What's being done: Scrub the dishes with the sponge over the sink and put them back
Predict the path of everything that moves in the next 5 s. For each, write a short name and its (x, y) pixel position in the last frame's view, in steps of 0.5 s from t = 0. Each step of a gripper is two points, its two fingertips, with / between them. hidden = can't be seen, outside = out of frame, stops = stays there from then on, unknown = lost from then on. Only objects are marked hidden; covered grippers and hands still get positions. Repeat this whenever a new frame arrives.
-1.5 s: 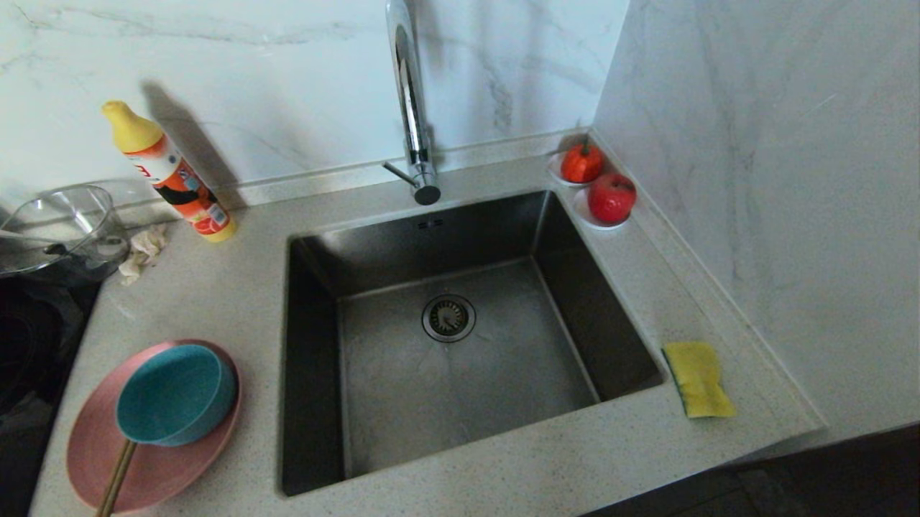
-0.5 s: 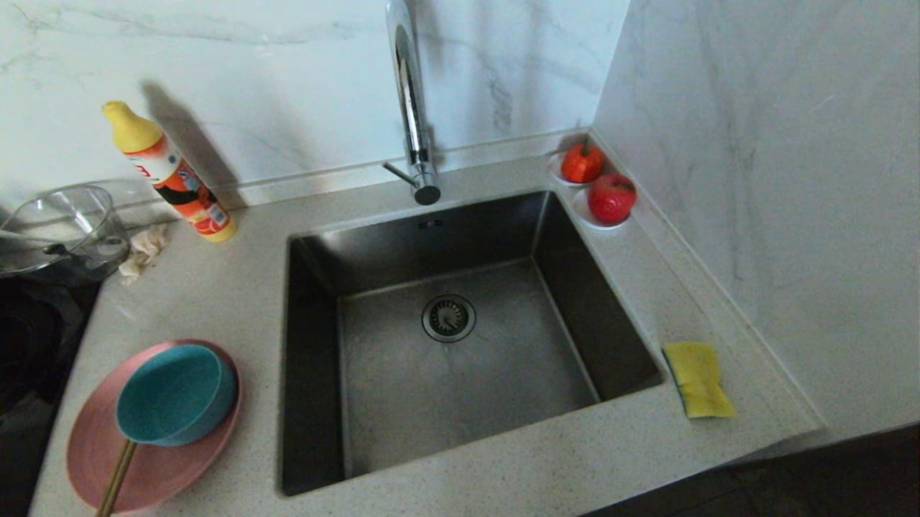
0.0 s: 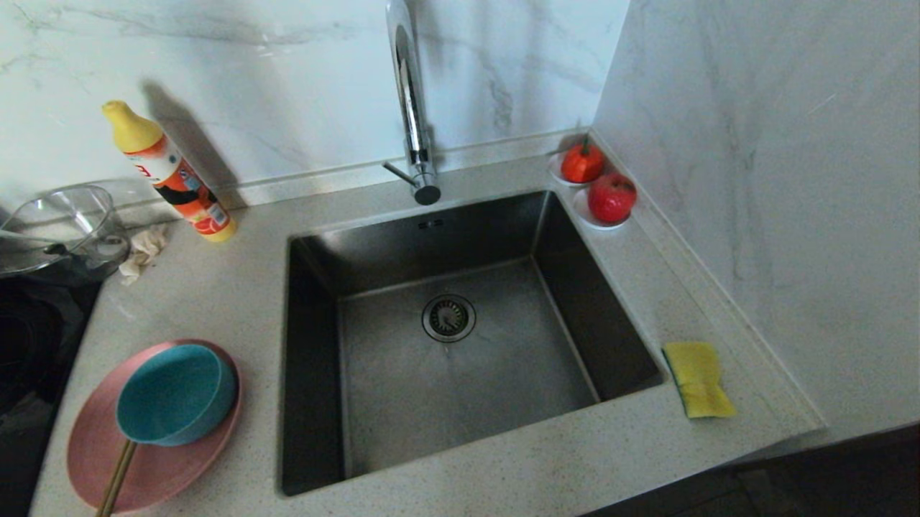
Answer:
robot's left gripper: outside outside (147, 198)/(148, 197) (160, 202)/(161, 202) (148, 217)/(192, 202) (141, 210)/(201, 188) (156, 214)/(218, 190) (160, 204)/(222, 180) (157, 195)/(220, 171) (156, 188)/(218, 164) (173, 184)/(206, 171)

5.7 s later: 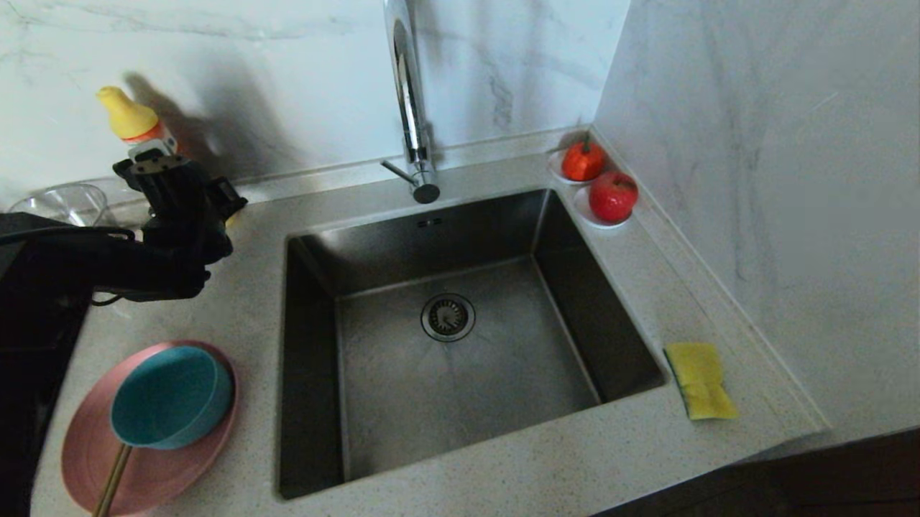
orange dish soap bottle with yellow cap: (170, 164) (121, 118) (68, 49) (125, 11) (186, 11) (233, 23) (277, 41) (346, 57) (445, 70) (535, 124) (599, 200)
robot's left gripper: (171, 178)/(201, 166) (132, 144)/(166, 130) (80, 81)/(123, 66) outside (210, 1)/(272, 15) (265, 38)/(326, 60) (288, 43)/(351, 68) (353, 75)/(413, 105) (434, 113)/(486, 148) (482, 183)/(520, 221) (522, 218)/(553, 257)

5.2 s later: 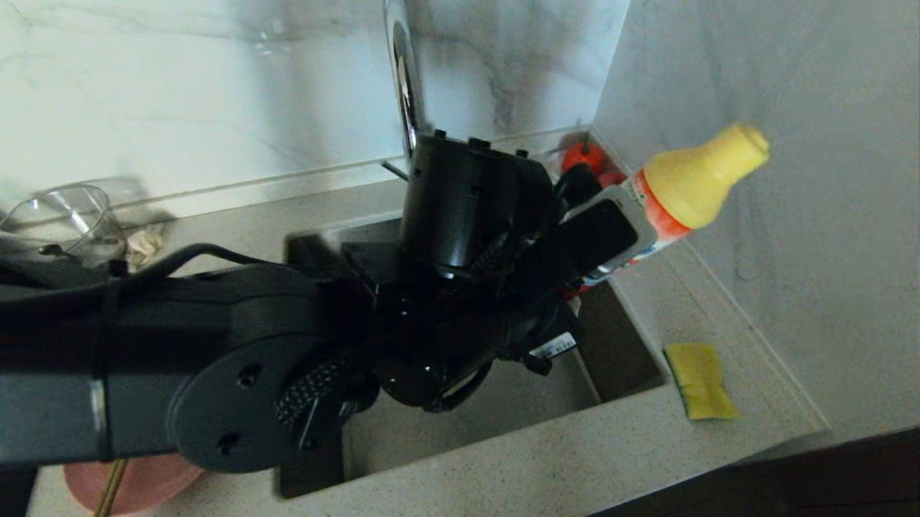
orange dish soap bottle with yellow cap: (624, 230) (658, 289) (650, 355) (642, 370) (634, 386) (625, 391) (626, 397) (625, 400) (621, 402) (615, 398) (623, 367)
robot's left gripper: (547, 237)/(575, 279) (573, 279)/(594, 324) (570, 317)/(582, 360) (576, 337)/(583, 379) (570, 341)/(573, 382) (564, 344)/(565, 383) (569, 350)/(568, 387) (566, 350)/(563, 386) (581, 358)/(575, 394) (568, 352)/(560, 388) (578, 323)/(575, 359)

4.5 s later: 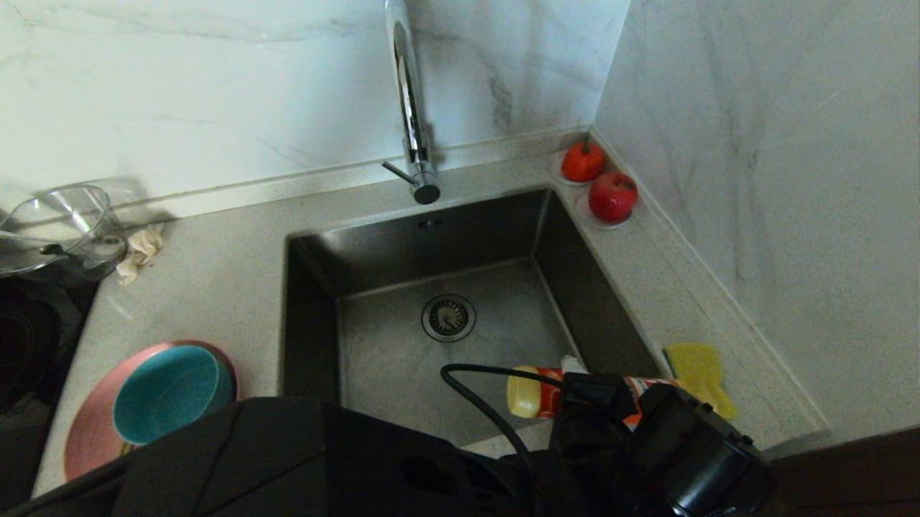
orange dish soap bottle with yellow cap: (614, 401) (623, 368) (617, 350) (617, 347) (618, 344) (617, 342) (614, 342) (615, 337) (609, 321) (600, 298) (591, 276)
robot's left gripper: (568, 353)/(561, 389) (578, 325)/(574, 361) (575, 312)/(572, 346) (571, 310)/(568, 343) (574, 301)/(569, 335) (582, 294)/(574, 328) (579, 293)/(569, 328) (580, 287)/(572, 321) (570, 300)/(571, 334) (561, 294)/(576, 326) (550, 273)/(577, 301)

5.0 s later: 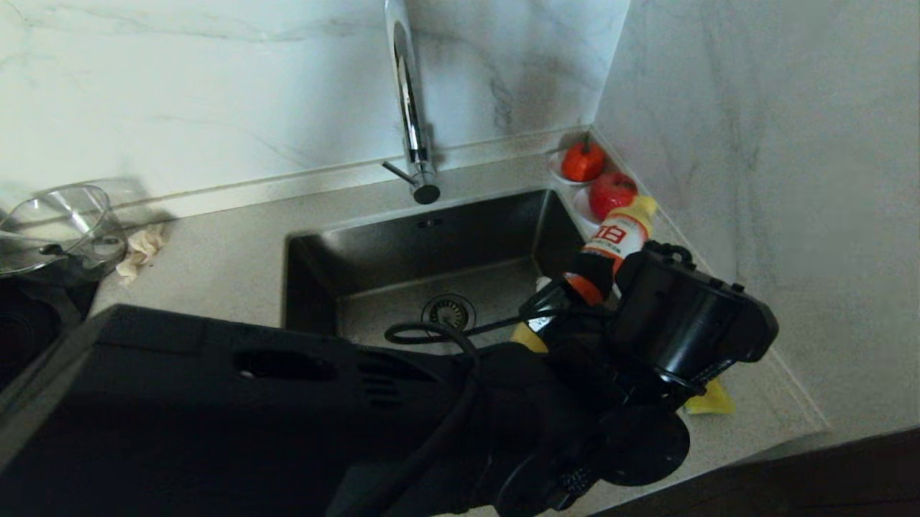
orange dish soap bottle with yellow cap: (591, 276) (592, 213) (592, 175) hidden (532, 14) hidden hidden hidden hidden hidden hidden
robot's left gripper: (550, 273)/(577, 301) (548, 233)/(589, 256) (552, 161)/(610, 177) (523, 51)/(601, 55) outside outside outside outside outside outside outside

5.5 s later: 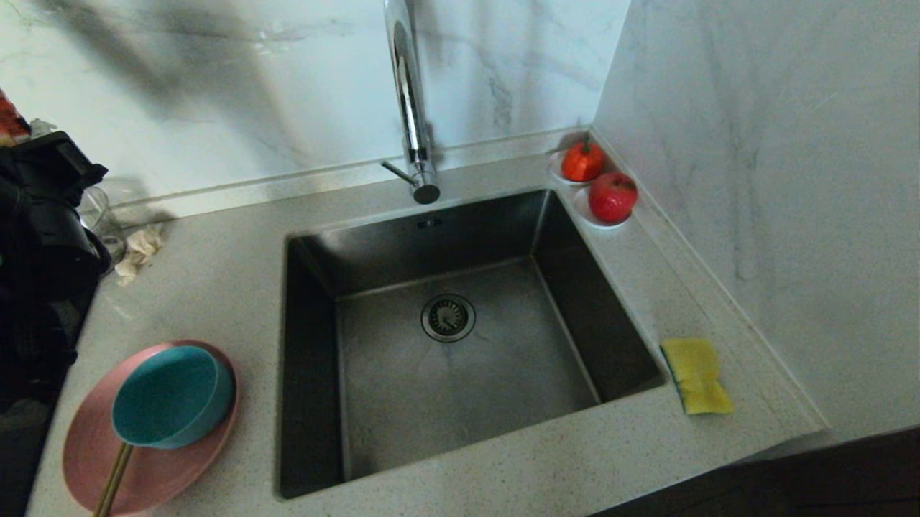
orange dish soap bottle with yellow cap: (14, 141) (55, 150) (83, 150) (104, 158) (111, 158) (125, 155) (139, 153) (152, 152) (156, 151) (149, 150) (141, 149)
robot's left gripper: outside/(15, 111) (28, 163)/(79, 147) (64, 176)/(112, 163) (83, 180)/(129, 169) (87, 179)/(131, 168) (100, 183)/(143, 174) (119, 172)/(160, 164) (132, 174)/(172, 166) (140, 171)/(177, 164) (133, 165)/(170, 156) (120, 168)/(158, 156)

